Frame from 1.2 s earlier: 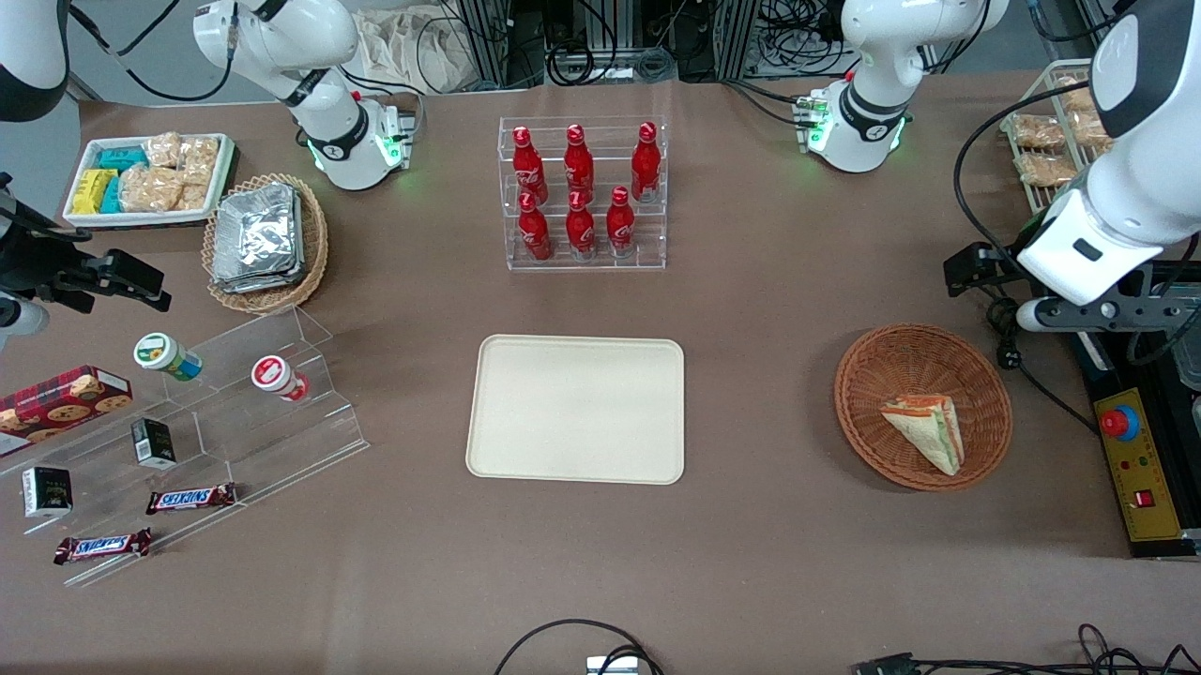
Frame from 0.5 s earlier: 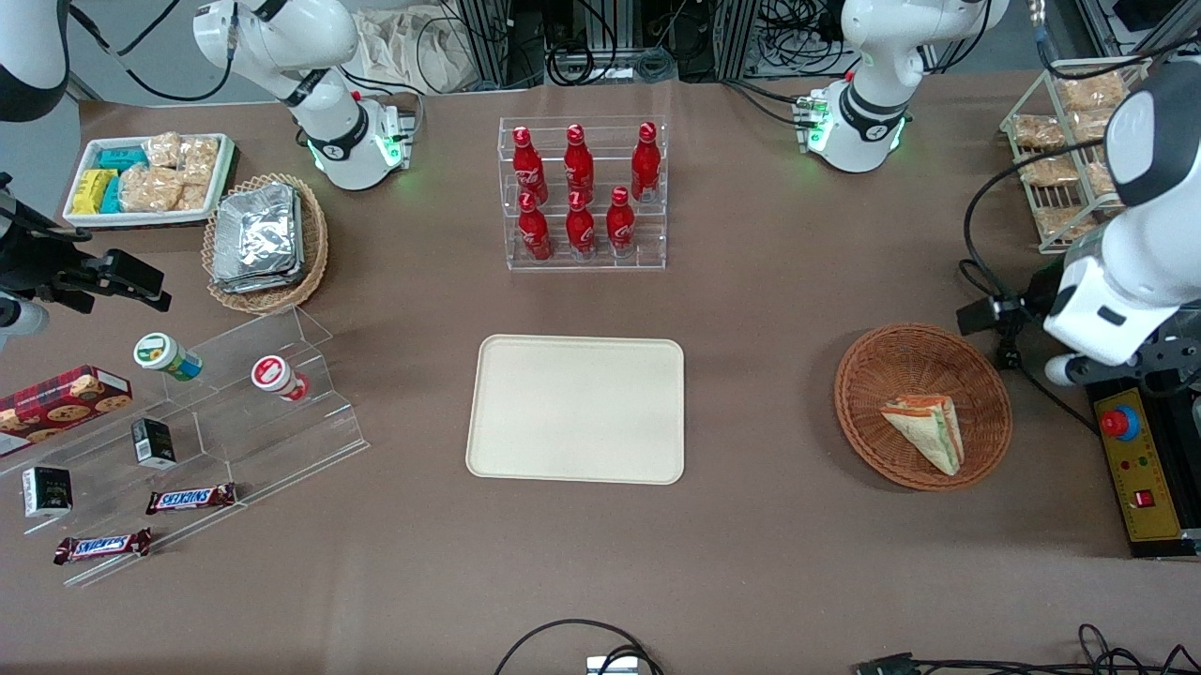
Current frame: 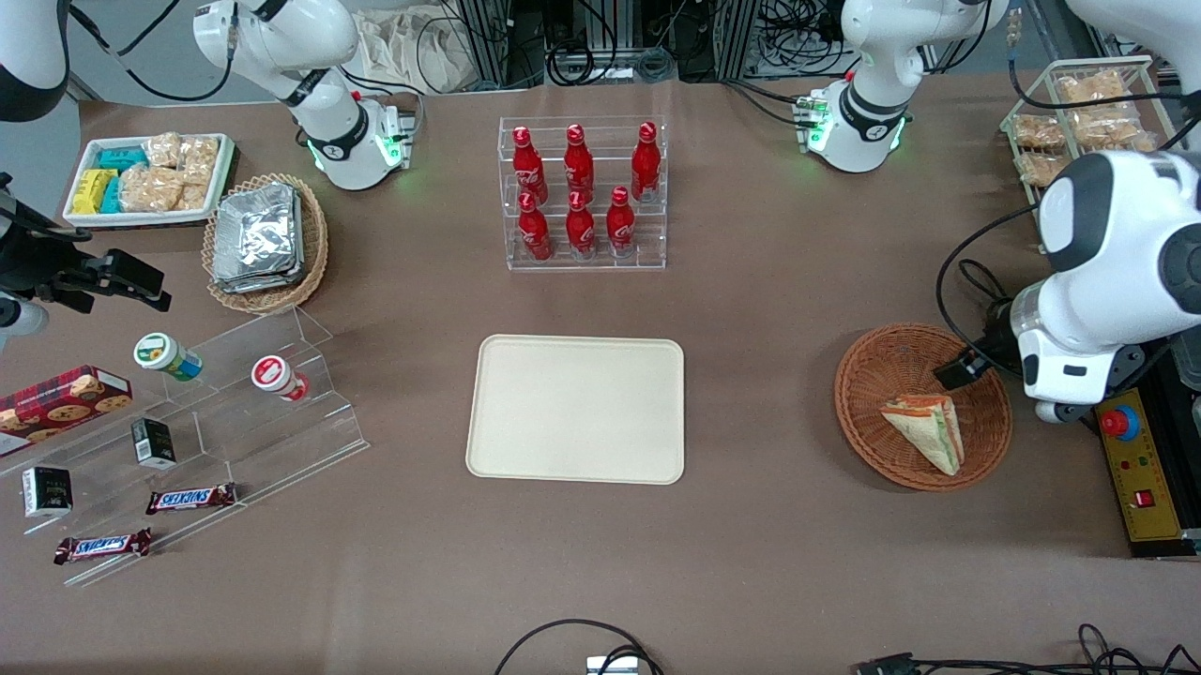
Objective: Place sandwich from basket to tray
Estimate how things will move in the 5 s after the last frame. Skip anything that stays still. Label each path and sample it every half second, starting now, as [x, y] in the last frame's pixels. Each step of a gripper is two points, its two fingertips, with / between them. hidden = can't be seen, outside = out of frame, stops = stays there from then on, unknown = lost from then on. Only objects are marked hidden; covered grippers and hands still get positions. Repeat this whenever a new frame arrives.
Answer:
triangular sandwich: [929, 429] [929, 429] [929, 429] [929, 429] [929, 429] [929, 429] [929, 429] [929, 429] [930, 426] [936, 406] [825, 399]
gripper: [942, 373]/[988, 335] [936, 392]/[973, 355] [928, 407]/[962, 373] [932, 403]/[967, 369] [940, 412]/[974, 375] [914, 433]/[945, 399] [941, 432]/[975, 395] [936, 430]/[971, 393] [913, 426]/[943, 394] [938, 411]/[954, 400] [837, 384]/[849, 382]

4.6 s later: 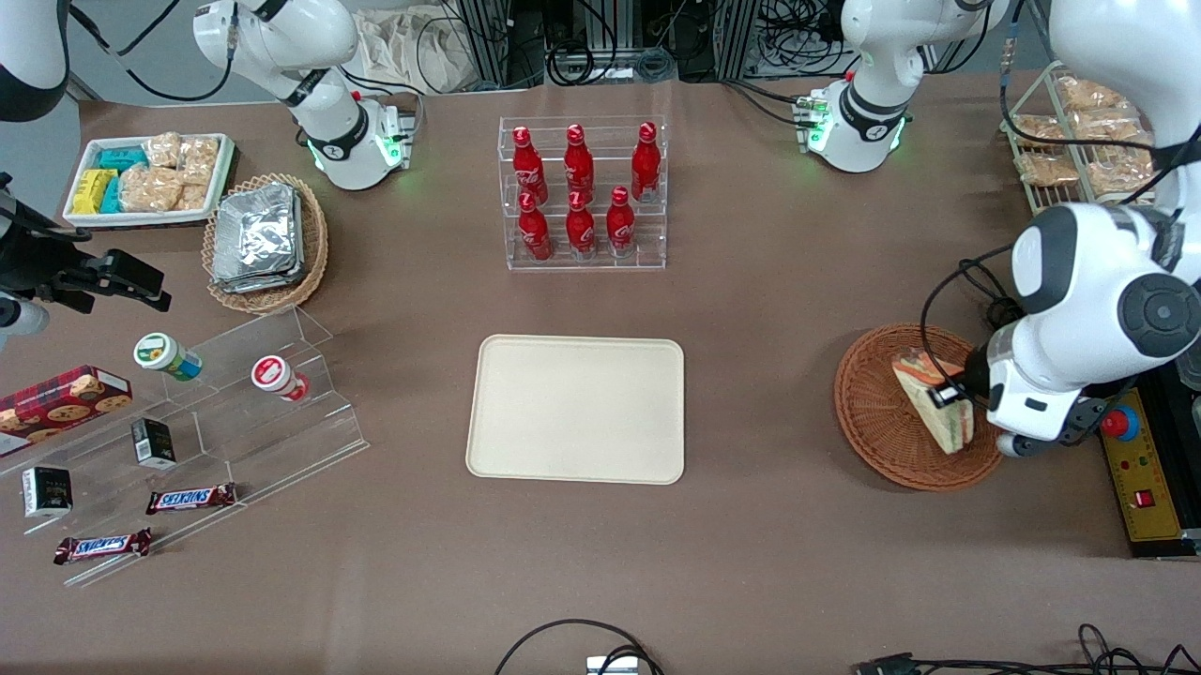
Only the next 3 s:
triangular sandwich: [936, 399] [793, 399] [666, 420] [640, 427] stops
gripper: [933, 398]/[951, 389] [790, 385]/[803, 385] [653, 400]/[665, 402] [635, 409]/[646, 410] [631, 404]/[666, 405] [710, 355]/[769, 351] [847, 336]/[911, 333]

